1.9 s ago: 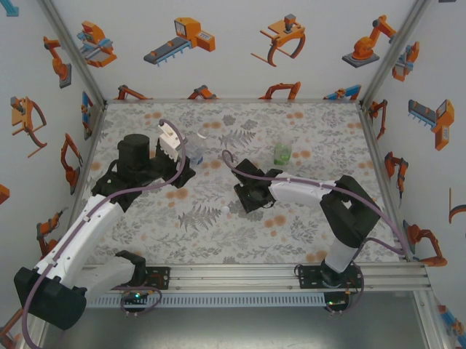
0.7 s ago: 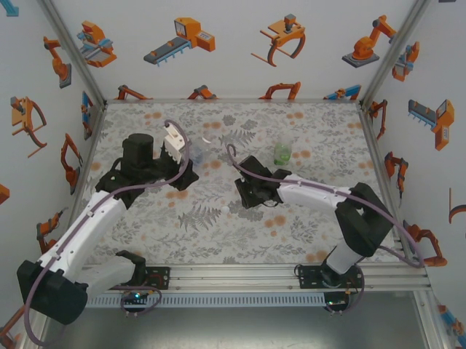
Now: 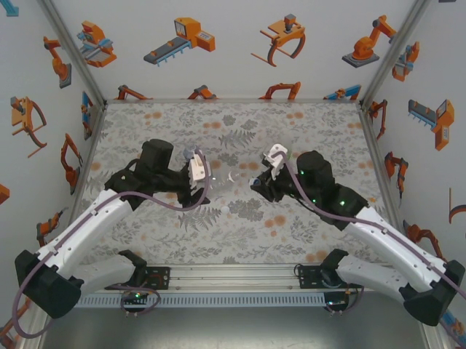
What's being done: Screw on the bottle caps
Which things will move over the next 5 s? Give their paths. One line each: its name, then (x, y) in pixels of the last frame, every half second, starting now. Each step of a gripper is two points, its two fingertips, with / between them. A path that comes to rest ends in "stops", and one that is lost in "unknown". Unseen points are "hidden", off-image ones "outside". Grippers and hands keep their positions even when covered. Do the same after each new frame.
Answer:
clear plastic bottle: (215, 185) (215, 196) (215, 196) (214, 197) (214, 198) (213, 200) (213, 203) (213, 203) (214, 194) stops
blue and white bottle cap: (255, 182) (248, 196) (243, 195) (240, 196) (238, 199) (237, 202) (235, 204) (235, 203) (234, 189) (234, 186) (238, 187)
robot's left gripper: (213, 178)/(216, 194) (216, 187)/(215, 205) (215, 189)/(214, 207) (215, 191)/(214, 208) (215, 193)/(214, 210) (214, 198)/(212, 215) (214, 201)/(212, 217) (213, 201)/(211, 217) (214, 189)/(215, 205) (213, 189)/(214, 205) (217, 188)/(218, 204)
robot's right gripper: (248, 178)/(253, 170) (243, 198)/(244, 186) (239, 198)/(240, 187) (235, 200)/(236, 188) (235, 205)/(234, 194) (236, 216)/(232, 206) (234, 217)/(230, 207) (231, 206)/(233, 195) (238, 172)/(244, 172) (240, 171)/(246, 175) (244, 160)/(256, 162)

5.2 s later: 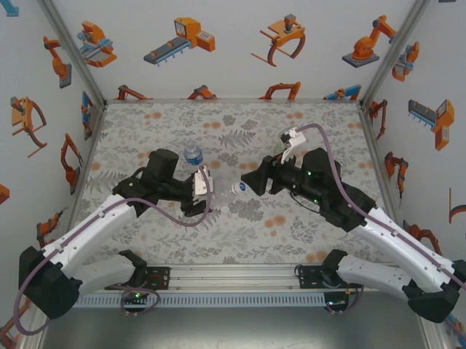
blue and white bottle cap: (240, 188) (240, 196) (239, 198) (239, 198) (237, 196) (234, 189) (233, 186) (235, 187) (239, 191) (240, 194) (239, 195)
robot's right gripper: (246, 163)/(259, 157) (238, 198)/(238, 179) (234, 201)/(233, 187) (234, 203)/(233, 191) (233, 190)/(236, 183) (239, 175)/(245, 179) (238, 172)/(242, 177) (241, 163)/(250, 171) (243, 166)/(254, 160) (241, 194)/(243, 175) (237, 197)/(237, 181)

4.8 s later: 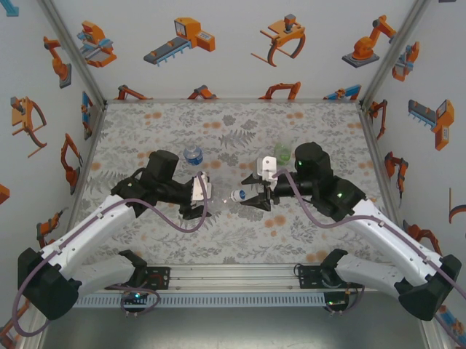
robot's right gripper: (238, 198)/(238, 180) (235, 194)/(236, 186) (240, 176)/(244, 176) (243, 172)/(249, 178) (241, 172)/(249, 164) (240, 195)/(242, 178) (239, 190)/(240, 180) (243, 172)/(248, 174) (243, 167)/(251, 170) (242, 187)/(246, 172) (241, 196)/(242, 180)

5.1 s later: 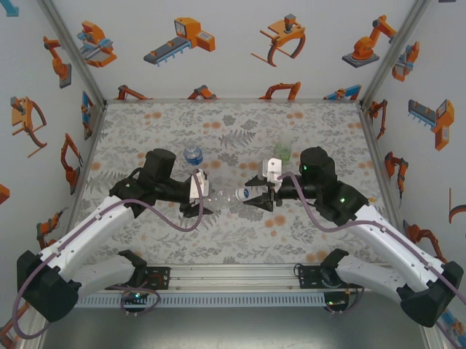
robot's right gripper: (241, 197)/(242, 181) (240, 194)/(241, 184) (239, 173)/(244, 175) (238, 165)/(248, 169) (240, 174)/(247, 161) (237, 195)/(238, 179) (237, 196)/(237, 181) (236, 193)/(236, 184) (239, 173)/(244, 175) (242, 165)/(250, 166) (239, 185)/(242, 171)

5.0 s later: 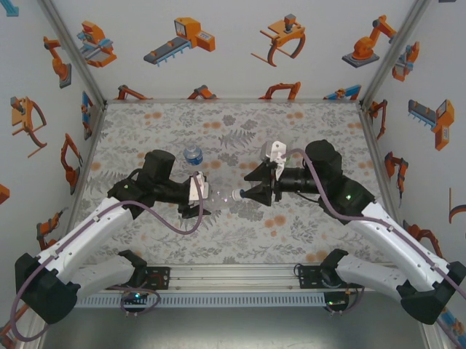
robot's right gripper: (239, 186)/(242, 172) (239, 200)/(240, 185) (237, 196)/(238, 185) (237, 176)/(242, 177) (238, 171)/(246, 175) (239, 176)/(246, 166) (237, 200)/(237, 184) (236, 199)/(236, 186) (236, 195)/(236, 185) (237, 173)/(242, 174) (239, 166)/(247, 170)

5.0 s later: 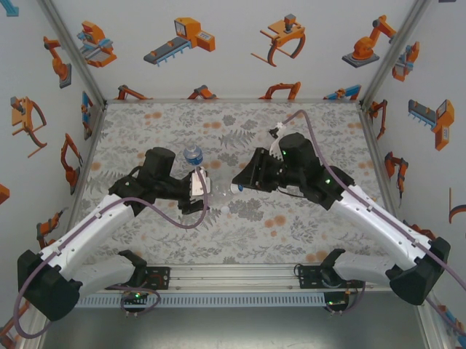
clear plastic bottle: (216, 193) (216, 196) (216, 196) (215, 195) (215, 194) (215, 192) (228, 180) (246, 161) (256, 151) (260, 153) (263, 153)
blue and white bottle cap: (237, 188) (239, 192) (238, 193) (238, 191) (237, 188) (236, 185) (245, 171) (257, 149) (261, 139) stops
robot's left gripper: (216, 188)/(216, 204) (217, 191)/(217, 208) (217, 191)/(216, 208) (217, 192)/(216, 208) (216, 190)/(216, 207) (213, 187)/(214, 203) (212, 175)/(215, 205) (196, 160)/(210, 183) (176, 155)/(198, 166) (165, 153)/(190, 160) (162, 154)/(188, 160)
robot's right gripper: (238, 167)/(246, 170) (239, 173)/(245, 162) (236, 200)/(236, 183) (236, 195)/(235, 185) (236, 179)/(240, 174) (238, 170)/(243, 174) (249, 157)/(255, 161) (254, 133)/(262, 133) (255, 124)/(263, 122) (258, 128)/(265, 126) (250, 125)/(269, 121)

